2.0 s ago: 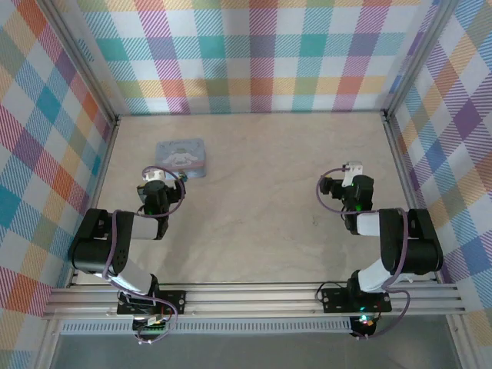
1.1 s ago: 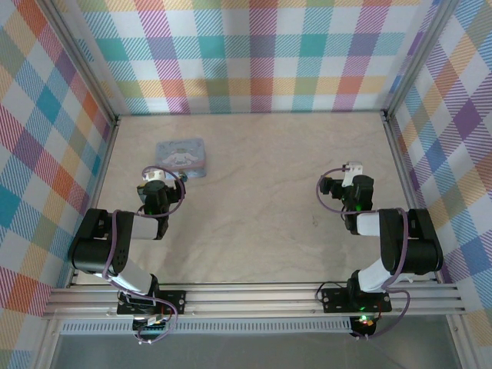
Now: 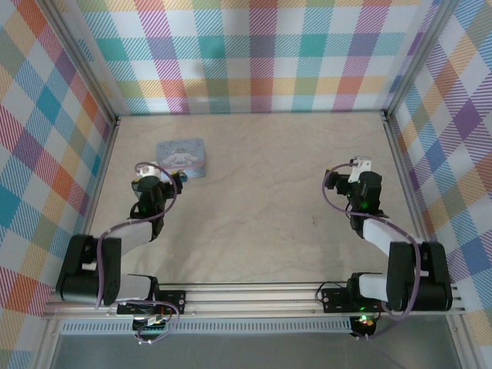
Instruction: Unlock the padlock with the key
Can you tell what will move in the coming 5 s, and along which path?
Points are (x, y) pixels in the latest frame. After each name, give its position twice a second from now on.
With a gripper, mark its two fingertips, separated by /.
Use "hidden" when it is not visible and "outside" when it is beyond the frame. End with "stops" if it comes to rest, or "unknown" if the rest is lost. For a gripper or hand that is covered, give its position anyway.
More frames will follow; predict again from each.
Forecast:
small silver key: (314, 221) (314, 221) (314, 221) (314, 221) (314, 221) hidden hidden hidden hidden hidden (271, 168)
robot's left gripper: (145, 179)/(172, 174) (143, 173)/(166, 158) (202, 187)/(222, 175) (222, 189)/(242, 178) (222, 189)/(242, 178) (223, 188)/(243, 177) (223, 188)/(243, 177) (223, 188)/(243, 176) (239, 180)/(251, 162) (261, 177)/(261, 156) (268, 171)/(264, 154)
robot's right gripper: (332, 170)/(359, 171) (327, 180)/(349, 184) (311, 212)/(329, 219) (310, 219)/(325, 225) (312, 221)/(320, 224) (312, 221)/(318, 222) (313, 220)/(315, 221) (313, 216)/(313, 216) (308, 198)/(308, 198) (288, 168)/(288, 168) (269, 165)/(269, 165)

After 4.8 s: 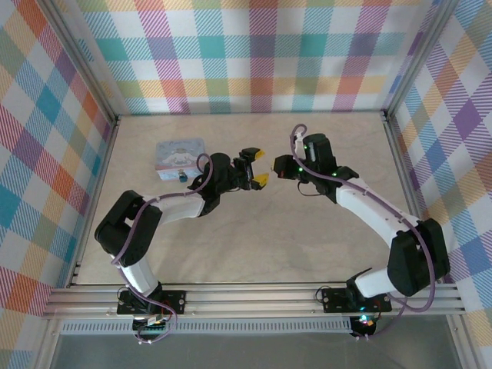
small silver key: (272, 168) (269, 168) (267, 168) (267, 168) (267, 168) (267, 168) (264, 157) (262, 140) (263, 136) stops
robot's left gripper: (267, 174)/(264, 154) (268, 171)/(265, 154) (269, 168)/(267, 160) (268, 165)/(268, 163) (268, 165)/(268, 162) (268, 164)/(268, 163) (265, 158)/(265, 158) (262, 127)/(262, 127) stops
robot's right gripper: (274, 164)/(274, 164) (267, 164)/(267, 164) (266, 163)/(267, 163) (267, 164)/(267, 164) (269, 163)/(269, 163) (270, 165)/(270, 165) (279, 155)/(287, 156) (274, 147)/(276, 149) (268, 143)/(270, 144) (263, 139)/(264, 140) (262, 139)/(263, 140)

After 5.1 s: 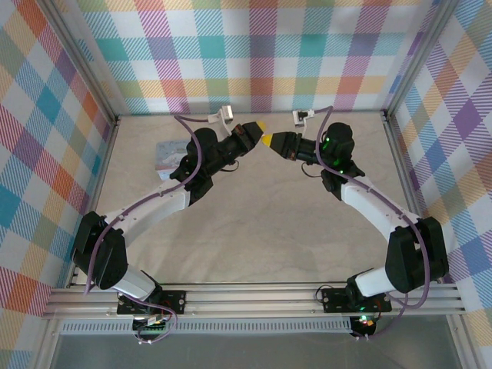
small silver key: (263, 135) (265, 139) (273, 154) (281, 167) (283, 170) (284, 171) (291, 170) (299, 170) (306, 170) (309, 173) (312, 176)
light blue tin box: (181, 158) (181, 158) (181, 158) (181, 158) (181, 158) (181, 158) (190, 161) (201, 165) (214, 169) (228, 173) (243, 178)
small blue padlock: hidden hidden hidden (183, 177) (183, 177) (183, 177) (191, 180) (200, 183) (210, 187) (224, 191) (237, 196)
robot's left gripper: (264, 125)/(264, 125) (261, 127)/(265, 123) (225, 131)/(238, 123) (190, 148)/(215, 139) (188, 150)/(215, 145) (189, 154)/(214, 150) (190, 155)/(214, 151) (198, 160)/(224, 158) (228, 168)/(254, 169) (255, 176)/(281, 180) (263, 180)/(289, 184)
robot's right gripper: (263, 139)/(263, 140) (266, 142)/(266, 142) (275, 160)/(276, 160) (284, 172)/(284, 172) (286, 175)/(286, 175) (287, 176)/(287, 176) (289, 176)/(289, 176) (299, 174)/(299, 174) (310, 175)/(310, 175) (320, 179)/(320, 179) (317, 183)/(317, 183)

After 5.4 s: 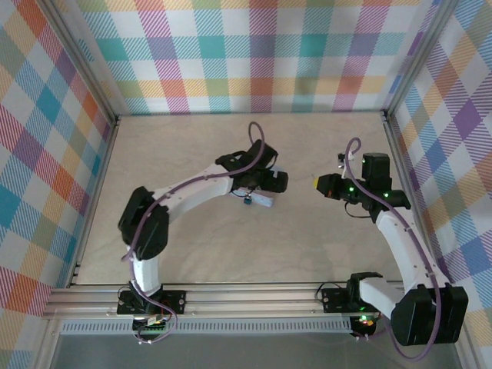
small silver key: (314, 178) (285, 174) (267, 171) stops
robot's left gripper: (254, 178)/(280, 182) (219, 192)/(243, 191) (228, 198)/(248, 198) (234, 204)/(251, 204) (239, 195)/(256, 196) (241, 196)/(255, 197) (243, 199)/(256, 201) (245, 199)/(255, 201) (245, 198)/(254, 200) (247, 197)/(256, 198) (250, 196)/(255, 198)
robot's right gripper: (315, 183)/(315, 183) (286, 182)/(286, 182) (266, 174)/(266, 174) stops

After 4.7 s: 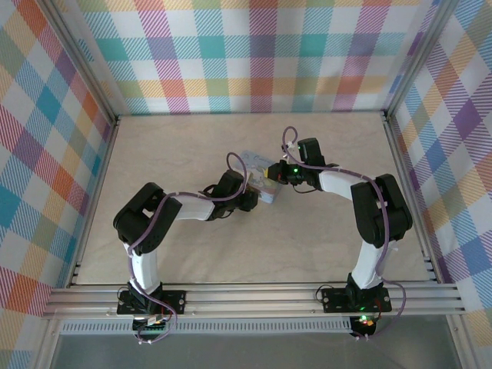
small silver key: (264, 169) (264, 169) (271, 169) (274, 192) (272, 208) (268, 207) (267, 206) (266, 204) (266, 202) stops
robot's left gripper: (249, 196)/(256, 198) (250, 196)/(255, 198) (252, 200)/(257, 200) (256, 198)/(261, 198) stops
robot's right gripper: (265, 175)/(265, 175) (265, 175)/(265, 175) (271, 170)/(271, 170) (281, 198)/(281, 198) (274, 212)/(274, 212) (271, 211)/(271, 211) (269, 210)/(269, 210) (269, 208)/(269, 208) (268, 207)/(268, 207) (267, 203)/(267, 203) (267, 201)/(267, 201)

